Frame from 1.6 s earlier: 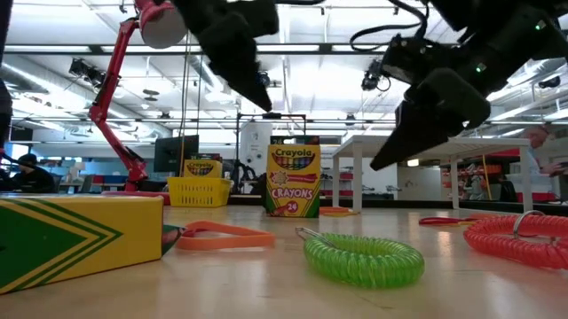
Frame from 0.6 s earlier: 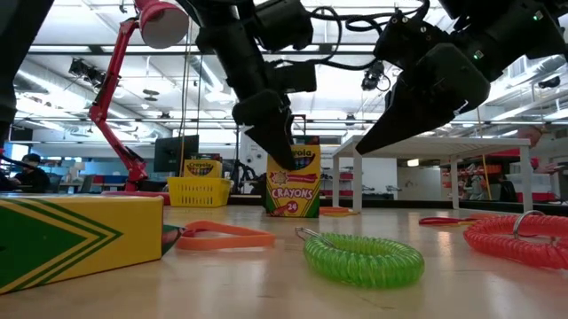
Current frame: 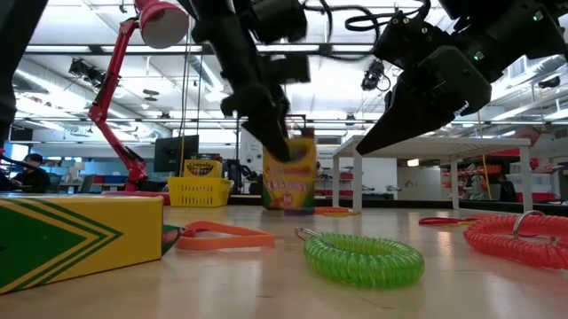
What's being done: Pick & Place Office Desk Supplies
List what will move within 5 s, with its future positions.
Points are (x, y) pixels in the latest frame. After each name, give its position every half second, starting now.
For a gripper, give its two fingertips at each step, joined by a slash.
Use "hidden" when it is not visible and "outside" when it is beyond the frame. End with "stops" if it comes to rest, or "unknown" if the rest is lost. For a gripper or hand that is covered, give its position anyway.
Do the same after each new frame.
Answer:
Crayola 24 crayon box: (289, 171) (245, 153) (213, 147) (203, 156) (200, 163) (197, 174) (196, 180) stops
robot's left gripper: (291, 156)/(288, 158) (229, 118)/(225, 118) (213, 142)/(210, 142) (205, 140)/(203, 141) (203, 152)/(201, 154) (200, 164)/(197, 166) (195, 172)/(192, 175) (197, 170)/(192, 176) (198, 160)/(190, 172) (188, 135)/(184, 148) (216, 140)/(217, 142)
robot's right gripper: (359, 150)/(359, 150) (359, 149)/(358, 150) (359, 149)/(358, 149) (357, 147)/(357, 147) (357, 147)/(356, 147) (358, 147)/(357, 147) (355, 142)/(354, 142) (355, 141)/(354, 142) (355, 141)/(354, 142) (354, 140)/(353, 140) (325, 119)/(324, 120)

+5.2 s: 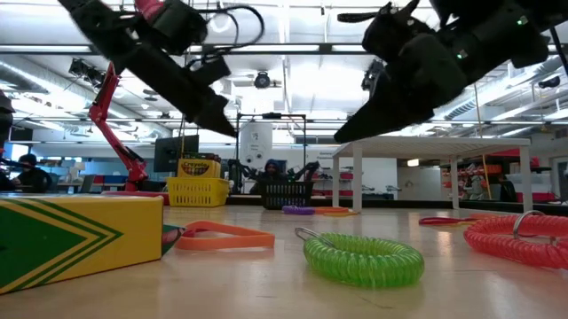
thin pink rubber band: (534, 234) (534, 234) (534, 234) (528, 229) (484, 211) (399, 168) (386, 159) (337, 147) hidden hidden hidden
robot's left gripper: (236, 137)/(237, 137) (252, 127)/(252, 127) (245, 100)/(245, 100) (244, 108)/(244, 108) (281, 130)/(280, 126) (357, 142)/(357, 133) (380, 108)/(380, 100) (364, 132)/(364, 132) (249, 69)/(249, 69) outside outside
robot's right gripper: (336, 138)/(336, 138) (400, 153)/(399, 152) (541, 185)/(521, 180) (542, 238)/(529, 231) (437, 172)/(437, 172) (361, 93)/(360, 93) (349, 74)/(349, 74) (346, 58)/(347, 60) (392, 28)/(390, 34) (375, 78)/(375, 79) (374, 79)/(374, 80)

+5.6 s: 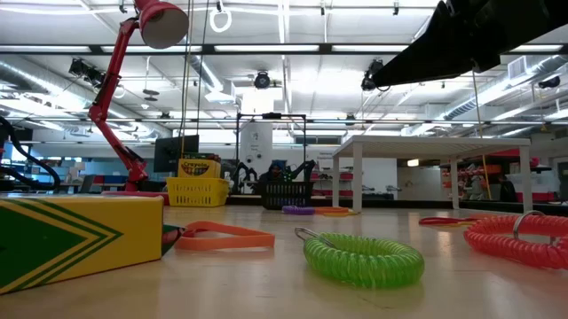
wide orange rubber band: (493, 218) (493, 218) (493, 218) (493, 218) (487, 212) (471, 198) (440, 173) (391, 139) (363, 119) (326, 117) (278, 128)
robot's left gripper: outside (28, 14)/(18, 9) (256, 116)/(256, 115) (278, 152)/(277, 152) (277, 154)/(276, 154) (284, 162)/(284, 162) (287, 166)/(282, 165) (308, 118)/(305, 118) (341, 119)/(341, 125) (346, 108)/(346, 108) (233, 70)/(232, 70)
robot's right gripper: (374, 80)/(374, 80) (376, 82)/(376, 82) (416, 160)/(415, 159) (476, 202)/(481, 197) (473, 216)/(479, 212) (466, 214)/(467, 214) (440, 164)/(440, 164) (383, 106)/(383, 107) (356, 83)/(355, 83) (355, 78)/(353, 80) (381, 25)/(366, 44)

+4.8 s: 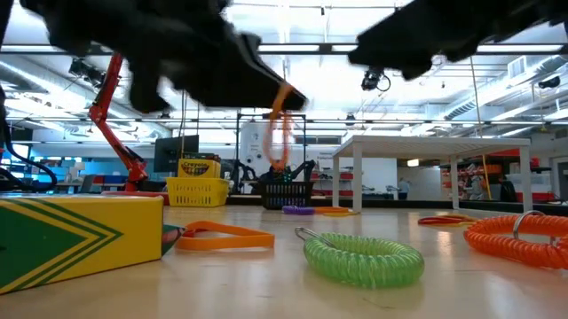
green coil keychain: hidden hidden hidden hidden hidden hidden hidden hidden hidden (142, 202) (165, 181)
robot's left gripper: (307, 101)/(307, 101) (65, 8)/(64, 8) outside outside outside (12, 81)/outside (139, 131)/(123, 131) (147, 185)/(138, 187) (135, 206)/(125, 210) (135, 213)/(124, 219) (147, 211)/(144, 212)
robot's right gripper: (360, 42)/(350, 58) (379, 56)/(375, 61) (383, 70)/(381, 72) stops

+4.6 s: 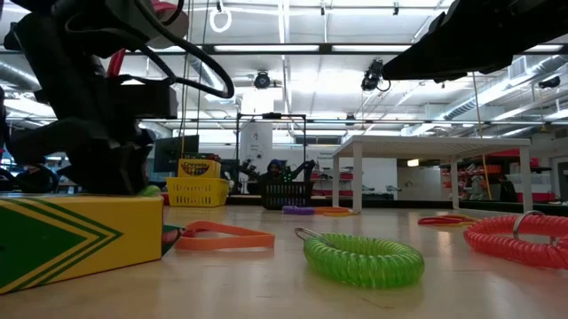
green coil keychain: (142, 202) (170, 175) (262, 138) hidden hidden hidden hidden hidden hidden hidden hidden
robot's left gripper: (140, 218)/(129, 226) (164, 194)/(163, 195) (264, 147)/(264, 147) (282, 185)/(284, 185) (281, 168)/(287, 171) (278, 140)/(278, 140) (270, 100)/(270, 100) (264, 77)/(264, 77) (213, 76)/(212, 74) (218, 77)/(217, 74) (218, 77)/(217, 75)
robot's right gripper: (385, 71)/(383, 73) (385, 72)/(383, 73) (385, 71)/(383, 73) (386, 71)/(384, 73) (387, 70)/(385, 71) (387, 70)/(385, 71) (353, 68)/(352, 70) (378, 128)/(377, 129) (417, 143)/(417, 143) (460, 198)/(462, 194) (445, 213)/(451, 211)

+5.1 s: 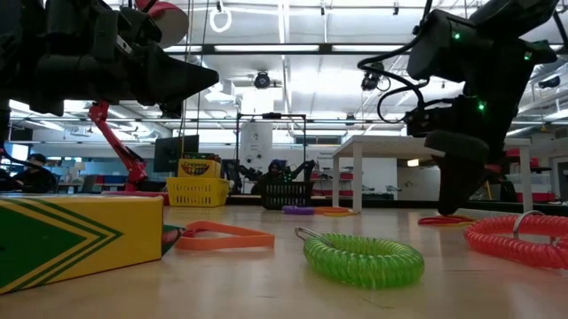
thin tan rubber band: (459, 221) (459, 221) (430, 204) (387, 157) (299, 107) (291, 111) (289, 125) (248, 144) (158, 132) (53, 111) hidden
dark red rubber band: (447, 221) (447, 221) (446, 219) (422, 207) (404, 218) stops
robot's left gripper: (218, 77)/(217, 75) (218, 77)/(217, 75) (218, 77)/(217, 75) (218, 77)/(217, 75) (254, 86)/(254, 81) (277, 90)/(274, 79) (285, 85)/(285, 84) (269, 90)/(269, 90) (193, 52)/(192, 52) outside outside
robot's right gripper: (442, 214)/(448, 212) (442, 220)/(444, 218) (410, 182)/(411, 181) (370, 109)/(370, 109) (313, 51)/(313, 51) (294, 51)/(294, 52) (295, 53)/(295, 54) (300, 46)/(305, 52) (335, 39)/(336, 41) (350, 65)/(350, 65) (351, 68)/(351, 68)

